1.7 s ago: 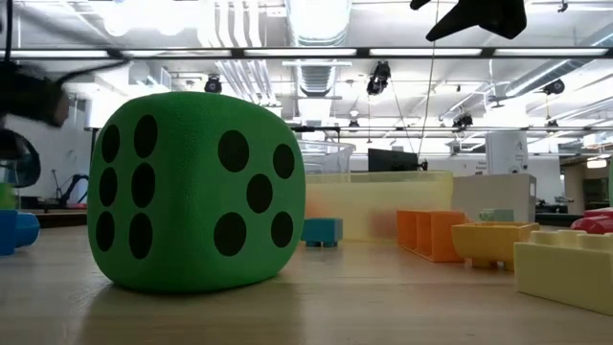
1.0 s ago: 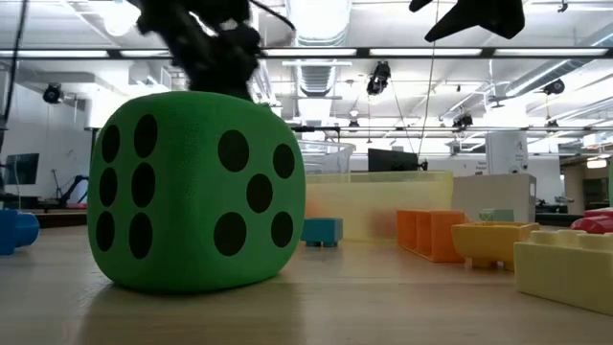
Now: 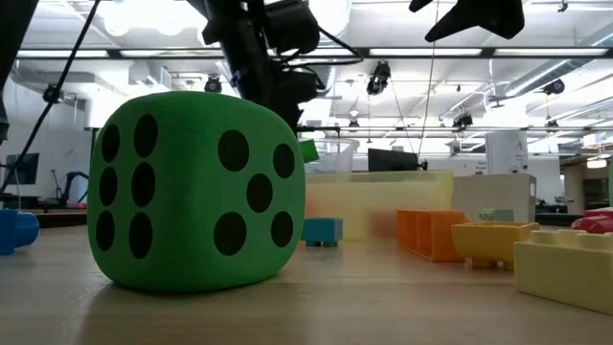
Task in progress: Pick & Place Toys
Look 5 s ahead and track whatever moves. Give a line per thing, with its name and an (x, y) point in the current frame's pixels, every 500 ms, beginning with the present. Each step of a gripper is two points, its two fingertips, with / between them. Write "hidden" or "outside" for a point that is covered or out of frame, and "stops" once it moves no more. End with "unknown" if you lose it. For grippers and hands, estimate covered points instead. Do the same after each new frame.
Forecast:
small green block: (306, 151) (304, 159) (301, 165) (298, 168) hidden hidden hidden hidden hidden hidden hidden
robot's left gripper: (287, 165)/(296, 163) (294, 160)/(298, 160) (285, 181)/(292, 181) (277, 184)/(283, 184) (268, 186)/(267, 188) (271, 191)/(271, 191) (267, 203)/(267, 203) (261, 210)/(261, 210) (260, 212)/(260, 211) (261, 211)/(260, 210) (266, 181)/(267, 175)
robot's right gripper: (412, 13)/(426, 40) (413, 13)/(427, 40) (413, 13)/(427, 40) (414, 11)/(428, 38) (414, 11)/(428, 38) (414, 11)/(428, 38) (419, 6)/(432, 35) (419, 7)/(432, 35) (419, 6)/(432, 35) (419, 6)/(432, 35) (427, 3)/(439, 35)

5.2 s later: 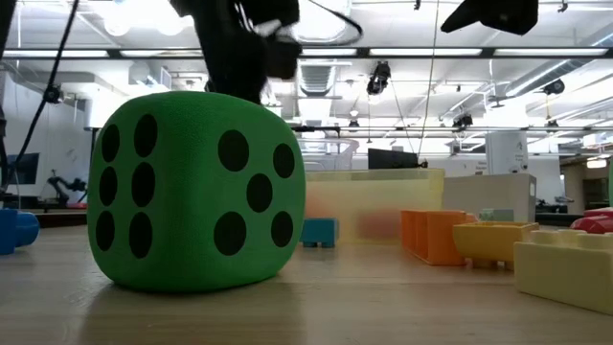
green foam die: hidden hidden hidden hidden hidden hidden hidden (611, 187) (611, 186) hidden (607, 158)
red toy: (600, 225) (600, 225) (600, 225) (600, 225) (600, 225) (600, 225) (600, 225) (600, 225) (598, 225) (592, 225) (580, 225)
robot's left gripper: (259, 154)/(261, 144) (233, 85)/(236, 59) (201, 110)/(204, 85) (201, 107)/(204, 80) (208, 103)/(211, 76) (207, 103)/(209, 74) (205, 102)/(206, 72) (204, 102)/(204, 71) (203, 102)/(204, 70) (204, 101)/(203, 70) (200, 104)/(199, 73)
robot's right gripper: outside/(444, 29) outside/(452, 24) outside/(466, 40) outside/(476, 54) (529, 23)/(540, 83) outside outside outside outside outside outside

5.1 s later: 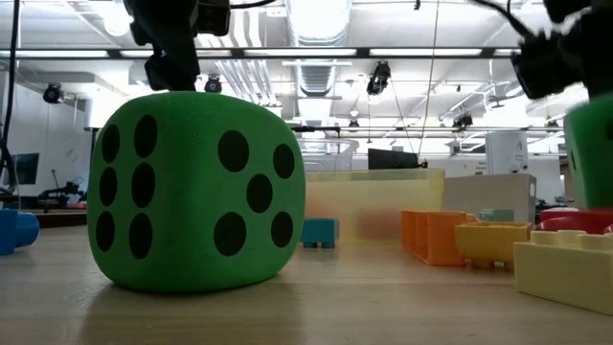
green foam die: (607, 158) (548, 108) (488, 58) (391, 54) (327, 55) (304, 90) (309, 127) (311, 144) (307, 150) (306, 154) (304, 160)
robot's left gripper: (197, 106)/(195, 76) (197, 101)/(194, 73) (195, 88)/(192, 57) (196, 77)/(197, 45) (196, 77)/(198, 45) (195, 77)/(198, 45) (193, 77)/(199, 45) (194, 78)/(201, 46) (195, 79)/(204, 48) stops
robot's right gripper: (611, 116)/outside (548, 63)/(558, 86) (471, 45)/(480, 65) (381, 36)/(385, 49) (338, 40)/(341, 49) (307, 75)/(310, 78) (315, 113)/(316, 115) (315, 125)/(315, 126) (312, 131)/(312, 131) (309, 134)/(309, 134) (307, 140)/(307, 140)

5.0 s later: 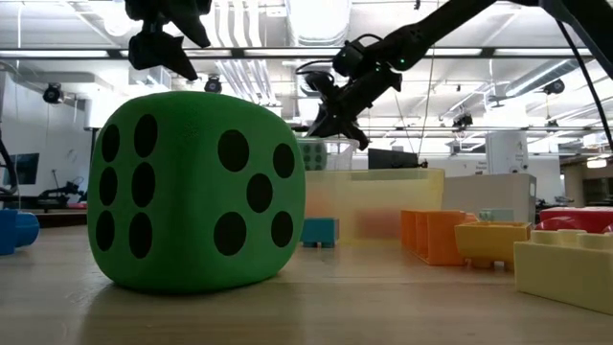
robot's left gripper: (196, 78)/(206, 47) (196, 78)/(206, 47) (196, 78)/(206, 47) (196, 78)/(206, 47) (188, 83)/(201, 53) (173, 85)/(193, 46) (188, 100)/(196, 35) (204, 122)/(231, 67) (193, 136)/(229, 86) (214, 127)/(253, 81) (225, 159)/(273, 123)
robot's right gripper: (307, 140)/(307, 140) (309, 141)/(309, 141) (309, 141)/(310, 142) (307, 133)/(318, 145) (319, 96)/(329, 109) (347, 53)/(358, 67) (381, 1)/(393, 19) outside/(425, 9) outside/(447, 5) outside/(461, 5) outside/(461, 3)

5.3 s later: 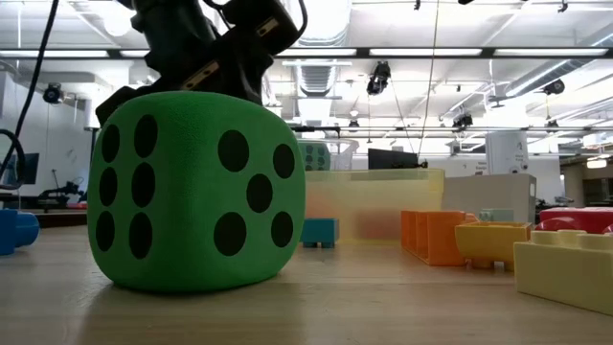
robot's left gripper: (206, 169)/(259, 134) (189, 178)/(251, 140) (171, 190)/(233, 165) (171, 223)/(234, 204) (186, 221)/(245, 200) (202, 225)/(260, 202) (180, 244)/(243, 227) (126, 248)/(192, 243) (96, 235)/(161, 236) (100, 204)/(157, 203) (89, 221)/(146, 222)

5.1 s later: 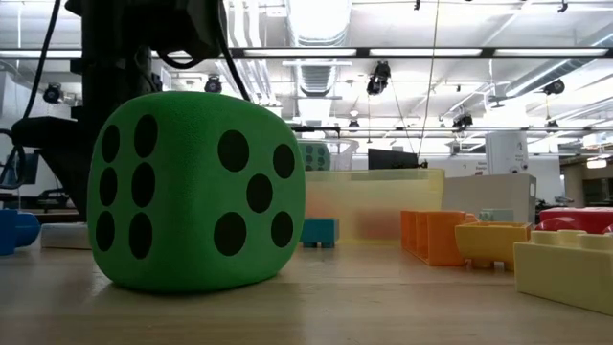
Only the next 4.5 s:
flat white block: (81, 237) (81, 237) (81, 237) (81, 237) (81, 237) (80, 237) (80, 237) (79, 237) (127, 126) (222, 13)
robot's left gripper: (94, 221)/(150, 222) (89, 228)/(146, 228) (89, 228)/(144, 230) (91, 228)/(144, 230) (102, 229)/(148, 229) (102, 230)/(153, 229) (100, 243)/(151, 240) (103, 244)/(137, 244) (134, 185)/(170, 155) outside

